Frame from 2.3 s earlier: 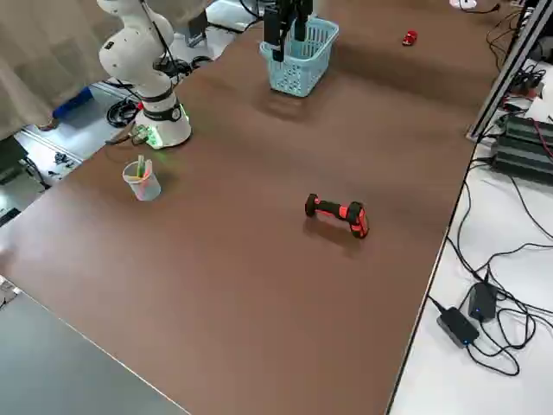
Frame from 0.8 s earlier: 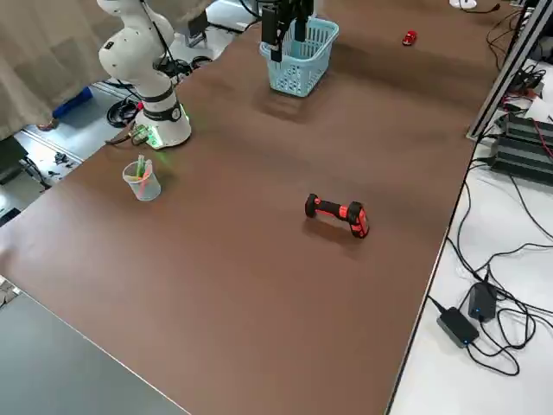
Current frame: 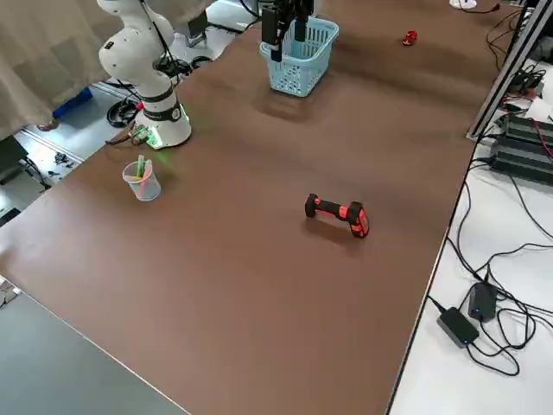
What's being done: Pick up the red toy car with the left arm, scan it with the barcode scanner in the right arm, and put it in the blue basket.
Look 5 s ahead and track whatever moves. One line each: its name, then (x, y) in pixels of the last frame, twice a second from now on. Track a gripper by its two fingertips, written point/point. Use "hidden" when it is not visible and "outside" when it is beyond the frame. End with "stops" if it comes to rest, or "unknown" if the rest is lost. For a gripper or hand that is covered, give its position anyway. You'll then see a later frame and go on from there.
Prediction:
red toy car: (410, 38) (410, 38) (410, 38) (410, 38) (409, 38) (408, 38) (409, 38) (413, 34) (419, 27) (423, 19) (420, 7)
black and orange barcode scanner: (340, 214) (340, 214) (340, 214) (340, 214) (340, 214) (340, 214) (340, 214) (340, 214) (340, 214) (340, 209) (343, 186)
robot's left gripper: outside (435, 2)/outside (425, 21)/(410, 14) (421, 33)/(406, 25) (417, 39)/(402, 31) (415, 40)/(404, 34) (414, 41)/(406, 37) (419, 37)/(411, 33) (428, 29)/(419, 25) (430, 26)/(420, 22) (433, 12)/(422, 9)
robot's right gripper: (279, 61)/(300, 43) (279, 62)/(300, 44) (293, 101)/(312, 83) (314, 149)/(330, 130) (326, 178)/(341, 158) (335, 204)/(344, 181) (337, 218)/(343, 195) (339, 222)/(344, 200) (340, 220)/(343, 206) (341, 218)/(342, 208) (340, 205)/(342, 196)

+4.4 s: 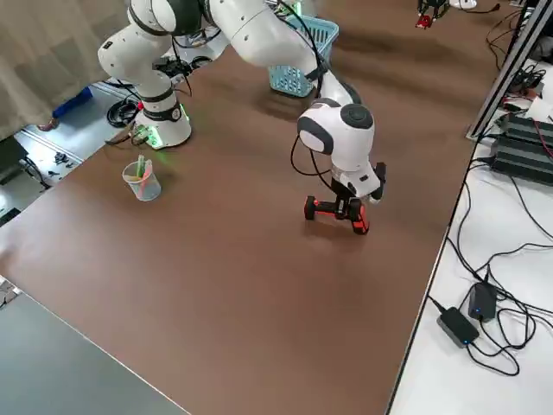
red toy car: (423, 22) (421, 9) (419, 2) hidden hidden hidden hidden hidden hidden hidden hidden
black and orange barcode scanner: (340, 214) (343, 190) (345, 176) hidden hidden hidden hidden hidden hidden hidden hidden
robot's left gripper: (430, 26)/(420, 22) (433, 17)/(422, 15) outside outside outside (404, 2)/outside stops
robot's right gripper: (341, 218)/(342, 208) (339, 211)/(340, 202) (355, 143)/(357, 133) (372, 70)/(375, 58) (380, 7)/outside outside (371, 16)/(373, 4) (368, 19)/(370, 7) (371, 16)/(373, 4) (371, 14)/(373, 2) (373, 12)/outside

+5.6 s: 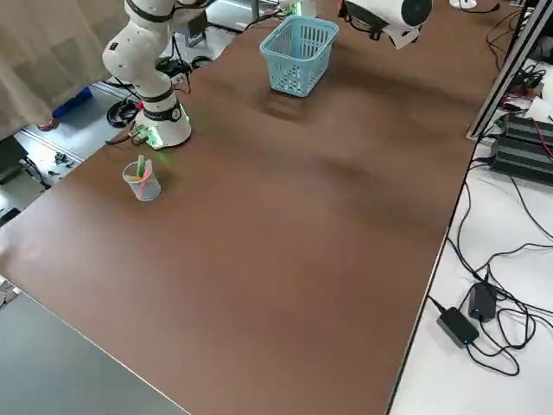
black and orange barcode scanner: hidden hidden (354, 93) (350, 137) (346, 181) (345, 194) (346, 199) (347, 205) stops
robot's left gripper: (404, 0)/outside (384, 3)/outside (349, 9)/(340, 3) (323, 24)/(317, 16) (309, 33)/(305, 25) (308, 37)/(304, 30) stops
robot's right gripper: (371, 22)/(374, 9) (364, 54)/(368, 42) (347, 99)/(353, 91) (342, 133)/(350, 125) (342, 188)/(349, 180) (346, 205)/(353, 198) (347, 210)/(352, 202) (346, 209)/(351, 201) (348, 209)/(352, 201) (346, 211)/(354, 197) (346, 199)/(358, 178)

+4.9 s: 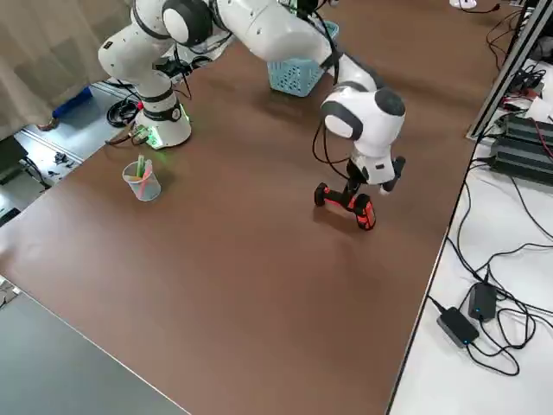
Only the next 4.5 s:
robot's left gripper: (306, 41)/(302, 33) (304, 41)/(300, 33) (302, 42)/(297, 27) (333, 16)/(328, 2) outside outside outside outside outside outside
robot's right gripper: (345, 205)/(356, 185) (357, 164)/(369, 142) (357, 128)/(370, 105) (348, 82)/(363, 60) (320, 45)/(337, 24) (289, 16)/outside (289, 40)/(311, 20) stops

